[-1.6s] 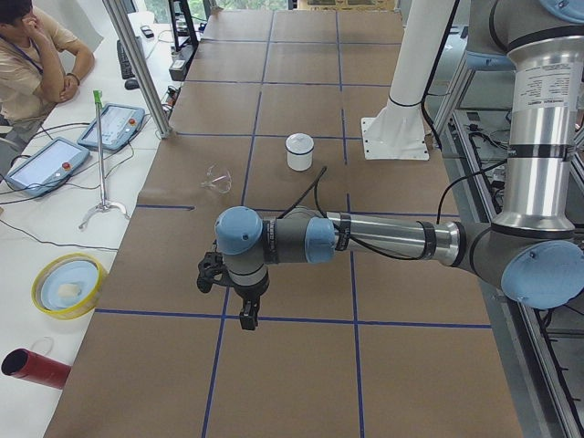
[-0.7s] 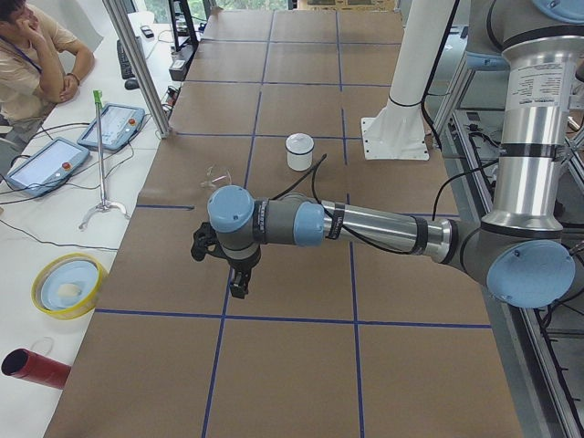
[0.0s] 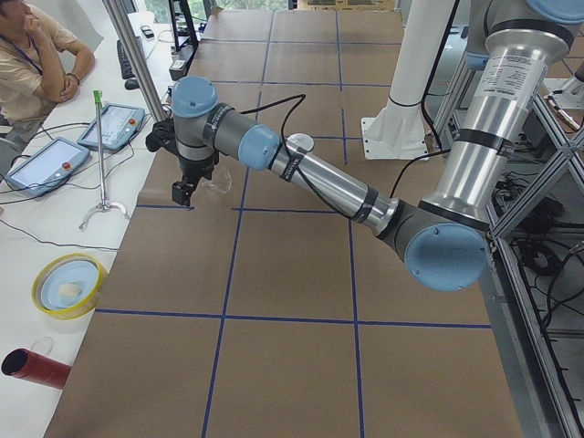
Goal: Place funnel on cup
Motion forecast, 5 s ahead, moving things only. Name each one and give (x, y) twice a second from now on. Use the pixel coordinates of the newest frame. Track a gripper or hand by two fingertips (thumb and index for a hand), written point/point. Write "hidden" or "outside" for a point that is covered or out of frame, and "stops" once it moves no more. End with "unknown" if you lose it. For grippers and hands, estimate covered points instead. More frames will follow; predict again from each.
white round lid: (299, 142) (299, 142) (299, 142) (299, 142) (299, 142) (299, 142) (298, 139) (296, 134) (294, 130) (292, 152) (290, 180)
human hand on the left: (26, 21)/(29, 13) (26, 21)/(30, 14) (26, 22)/(30, 15) (27, 23)/(30, 15) (28, 23)/(31, 16) (28, 24)/(31, 16) (32, 28)/(36, 22) (35, 33)/(42, 27) (39, 37)/(48, 33) stops
robot's left gripper: (187, 203)/(207, 179) (213, 174)/(225, 151) (256, 150)/(260, 129) (286, 141)/(284, 123) (298, 145)/(295, 129) (299, 146)/(296, 130) (300, 144)/(299, 135) (301, 138)/(300, 132) (294, 125)/(295, 118) (293, 153)/(295, 147) (289, 180)/(291, 173)

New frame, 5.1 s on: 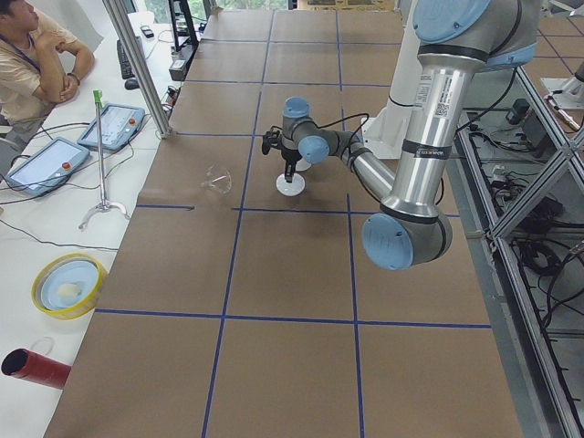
clear funnel: (218, 180) (218, 180) (218, 180) (218, 180) (218, 180) (218, 180) (218, 180) (218, 180) (218, 180) (212, 182) (205, 186)
human hand on the left: (40, 38)/(51, 33) (40, 38)/(51, 33) (40, 38)/(50, 33) (39, 38)/(49, 34) (39, 35)/(46, 30) (38, 31)/(43, 26) (38, 27)/(42, 22) (40, 27)/(45, 21) (41, 34)/(48, 29) outside outside
human hand on the right: (64, 88)/(61, 98) (64, 88)/(61, 98) (64, 88)/(61, 98) (64, 88)/(61, 98) (64, 88)/(61, 98) (65, 88)/(62, 98) (65, 88)/(62, 98) (67, 88)/(63, 98) (67, 88)/(63, 98) (55, 52)/(54, 51) (49, 16)/(50, 3)
robot's left gripper: (289, 183)/(291, 176) (293, 188)/(295, 182) (293, 188)/(295, 180) (282, 172)/(281, 153) (263, 150)/(250, 130) (240, 155)/(223, 138) (228, 174)/(212, 158) (215, 179)/(201, 165) (212, 177)/(200, 164) (208, 168)/(203, 162) (205, 163)/(205, 163)

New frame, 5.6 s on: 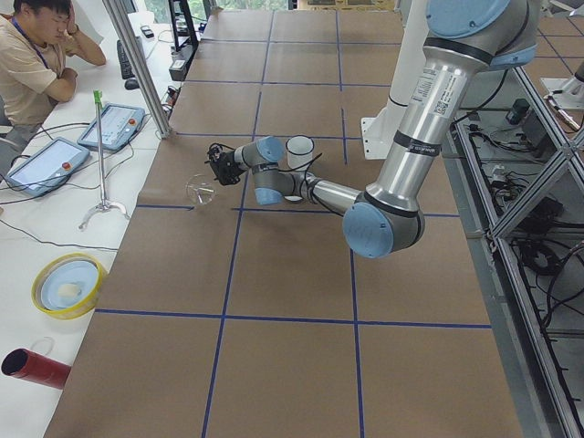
clear funnel: (201, 190) (201, 190) (201, 190) (200, 183) (199, 177) (202, 166) (224, 134) (258, 119) (292, 111) (297, 123) (299, 133)
human hand on the right: (67, 20)/(68, 6) (61, 21)/(60, 6) (55, 22)/(52, 5) (57, 21)/(56, 5) (60, 21)/(59, 5) stops
robot's left gripper: (215, 177)/(208, 165) (209, 192)/(200, 175) (202, 187)/(193, 171) (199, 184)/(192, 171) (193, 178)/(192, 177) (192, 152)/(192, 151) (213, 121)/(213, 119) (252, 102)/(252, 101) (283, 107)/(282, 107) (290, 122)/(289, 122) (293, 133)/(292, 132)

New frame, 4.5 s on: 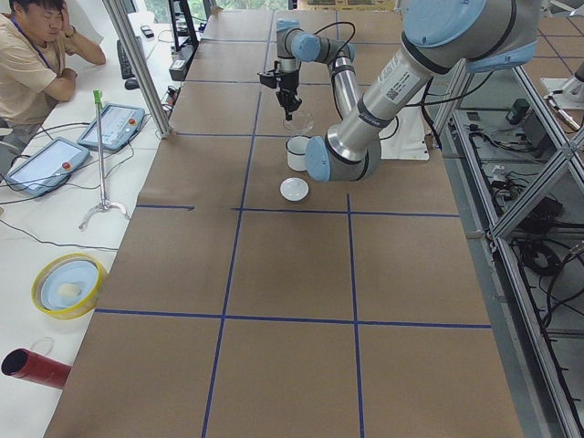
clear funnel: (297, 123) (299, 133) (299, 141) stops
human hand on the right: (63, 20)/(63, 6) (63, 20)/(63, 6) (63, 20)/(63, 6) (63, 20)/(63, 6) (63, 20)/(63, 6) (63, 20)/(63, 6) (63, 20)/(63, 6) (63, 20)/(63, 6) (61, 19)/(61, 6) (59, 17)/(59, 6) (52, 17)/(49, 7)
robot's left gripper: (290, 122)/(289, 122) (293, 133)/(292, 133) (291, 137)/(291, 137) (290, 140)/(287, 137) (294, 137)/(283, 127) (277, 135)/(275, 120) (244, 175)/(252, 155) (217, 264)/(232, 235) (246, 335)/(255, 299) (257, 340)/(264, 303) (259, 337)/(266, 301)

